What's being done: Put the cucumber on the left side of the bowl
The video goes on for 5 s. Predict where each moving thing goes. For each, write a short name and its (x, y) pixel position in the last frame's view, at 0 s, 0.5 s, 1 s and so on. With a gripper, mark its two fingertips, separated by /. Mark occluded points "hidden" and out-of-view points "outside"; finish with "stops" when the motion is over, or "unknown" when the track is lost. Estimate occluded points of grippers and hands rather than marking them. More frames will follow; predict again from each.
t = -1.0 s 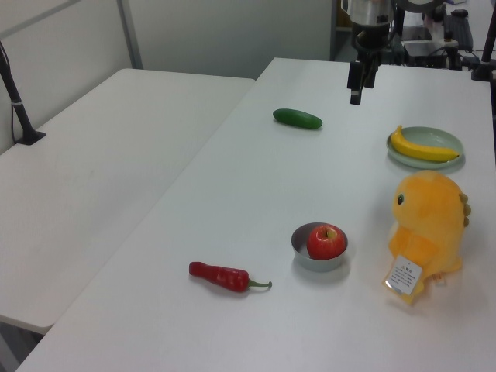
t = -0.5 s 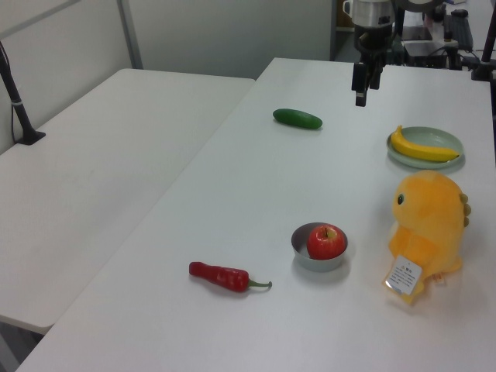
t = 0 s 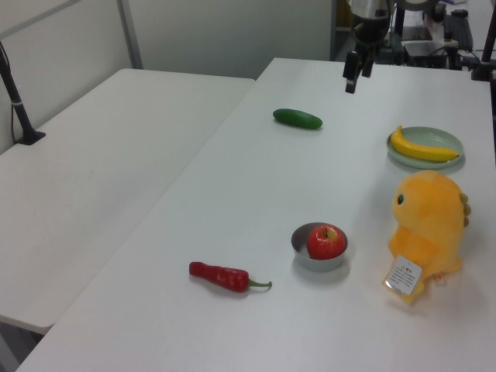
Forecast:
green cucumber: (298, 119) (298, 119) (298, 119) (298, 119) (298, 119) (297, 118) (296, 110) (312, 89) (335, 93) (332, 111) (316, 139)
gripper: (366, 79)/(351, 94) (344, 75)/(329, 91) (322, 82)/(308, 97) (315, 93)/(299, 107) (313, 104)/(297, 118) (305, 117)/(295, 126) (299, 106)/(291, 113) (320, 90)/(312, 98) (348, 91)/(342, 99) (335, 109)/(329, 115) (318, 135)/(308, 140)

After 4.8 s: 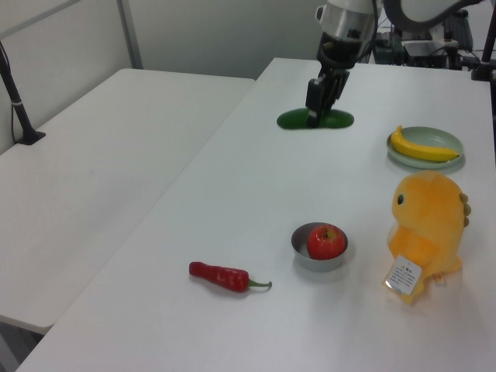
green cucumber: (315, 119) (316, 181) (318, 234) (320, 261) (320, 278) (319, 281) stops
gripper: (321, 122)/(312, 128) (323, 169)/(314, 175) (323, 244)/(316, 257) (325, 259)/(319, 273) (326, 258)/(318, 278) (323, 245)/(311, 273) (315, 187)/(302, 212) (316, 163)/(302, 187) (323, 158)/(309, 182) (346, 100)/(330, 118) (359, 78)/(342, 90)

